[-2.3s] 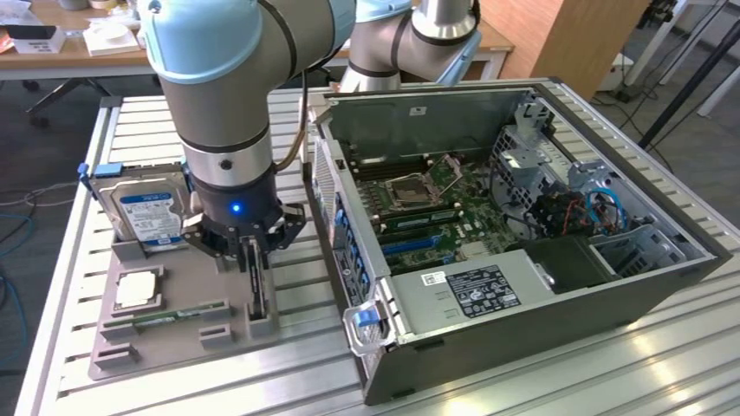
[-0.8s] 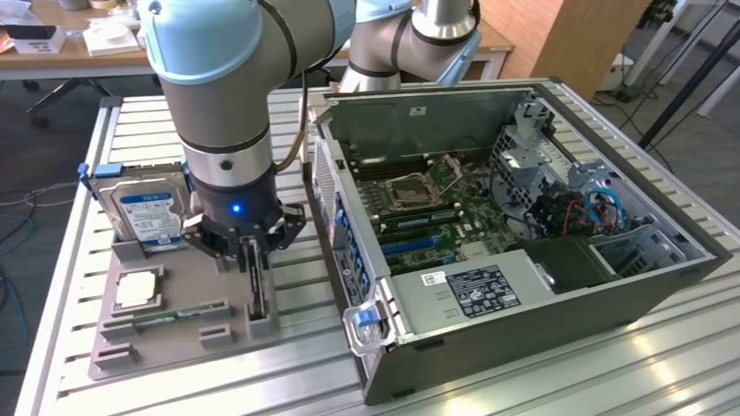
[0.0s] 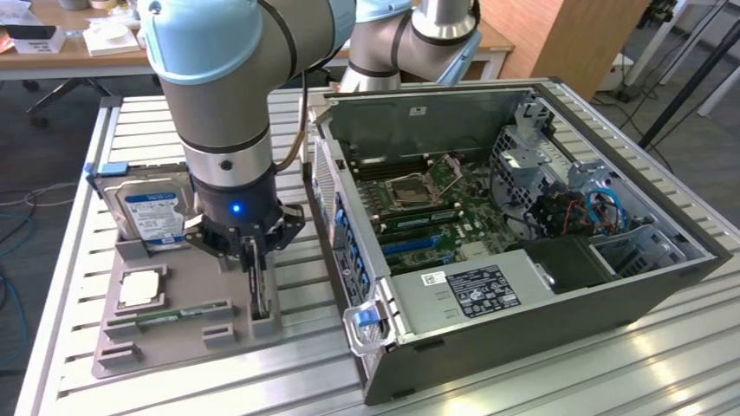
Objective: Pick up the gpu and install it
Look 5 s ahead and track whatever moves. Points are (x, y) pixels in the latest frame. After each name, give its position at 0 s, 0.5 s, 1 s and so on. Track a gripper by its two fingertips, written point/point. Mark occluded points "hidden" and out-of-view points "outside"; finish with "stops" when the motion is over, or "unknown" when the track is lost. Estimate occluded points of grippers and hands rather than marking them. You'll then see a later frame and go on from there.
graphics card: (258, 274) (258, 274) (258, 274) (258, 274) (258, 274) (258, 273) (258, 271) (256, 265) (254, 255) (251, 242) (250, 230)
gripper: (271, 269)/(258, 271) (271, 269)/(258, 271) (271, 269)/(258, 271) (271, 269)/(258, 271) (271, 269)/(258, 271) (271, 269)/(258, 271) (271, 266)/(258, 268) (270, 261)/(257, 263) (269, 252)/(255, 254) (267, 240)/(253, 243) (265, 228)/(250, 230)

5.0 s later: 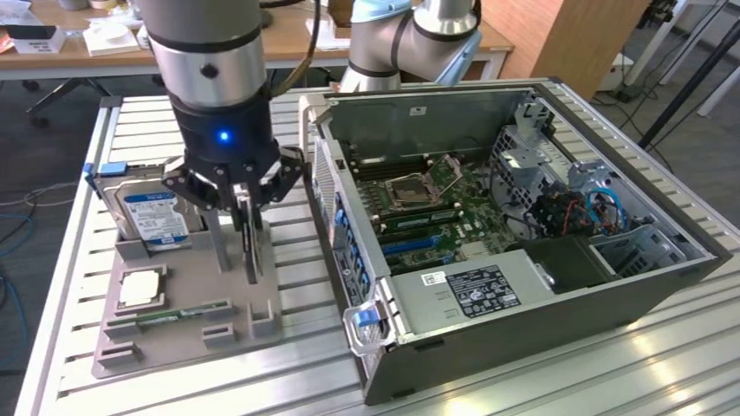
graphics card: (250, 230) (248, 216) (245, 202) (243, 186) (240, 170) (237, 156) (235, 144) (242, 144) (250, 143) (263, 142) (276, 141)
gripper: (265, 228)/(250, 230) (263, 215)/(248, 217) (261, 201)/(245, 203) (258, 185)/(241, 187) (256, 169)/(238, 171) (253, 153)/(235, 155) (252, 147)/(233, 149) (254, 146)/(235, 148) (265, 145)/(247, 147) (278, 144)/(260, 145) (291, 142)/(273, 144)

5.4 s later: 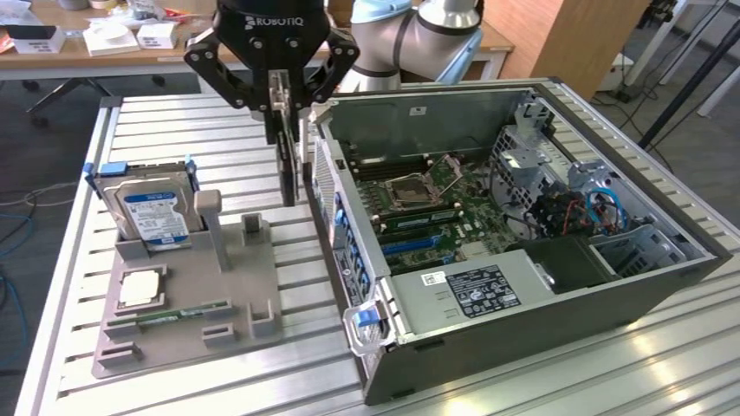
graphics card: (287, 140) (298, 139) (309, 138) (321, 137) (333, 136) (349, 135) (364, 134) (380, 134) (397, 133) (414, 132) (432, 131)
gripper: (299, 141)/(281, 143) (304, 141)/(287, 142) (313, 140)/(296, 141) (329, 138)/(312, 140) (342, 137)/(325, 138) (357, 135)/(341, 136) (373, 133)/(357, 135) (389, 132)/(373, 133) (406, 130)/(390, 131) (423, 128)/(408, 129) (442, 126)/(428, 127)

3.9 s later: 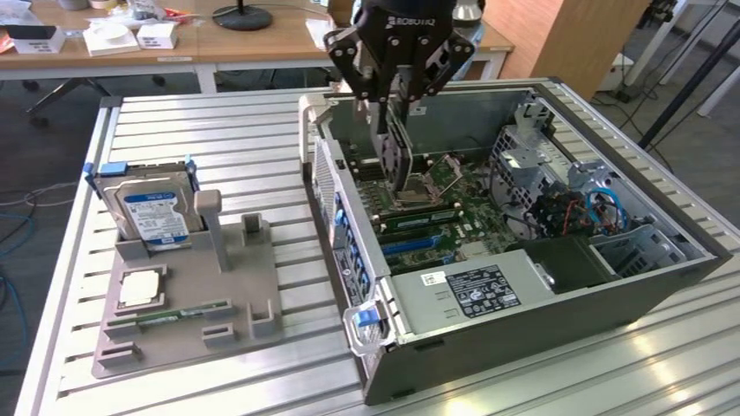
graphics card: (393, 133) (411, 132) (429, 131) (446, 130) (460, 129) (475, 128) (480, 127) (482, 126) stops
gripper: (402, 130)/(387, 131) (420, 128)/(405, 130) (438, 126)/(423, 128) (457, 124)/(443, 125) (474, 122)/(460, 124) (488, 121)/(474, 122) (499, 120)/(486, 121) (504, 119)/(491, 120) (503, 118)/(490, 119) (500, 114)/(487, 116) (497, 111)/(484, 113)

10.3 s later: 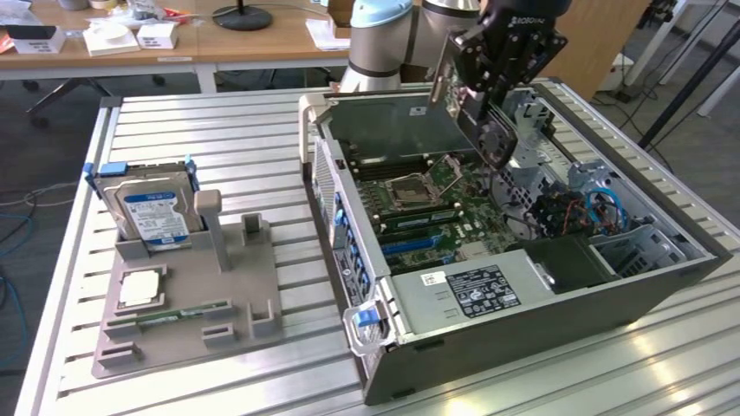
graphics card: (479, 121) (477, 120) (474, 119) (472, 118) (471, 117) (469, 117) (467, 117) (465, 117) stops

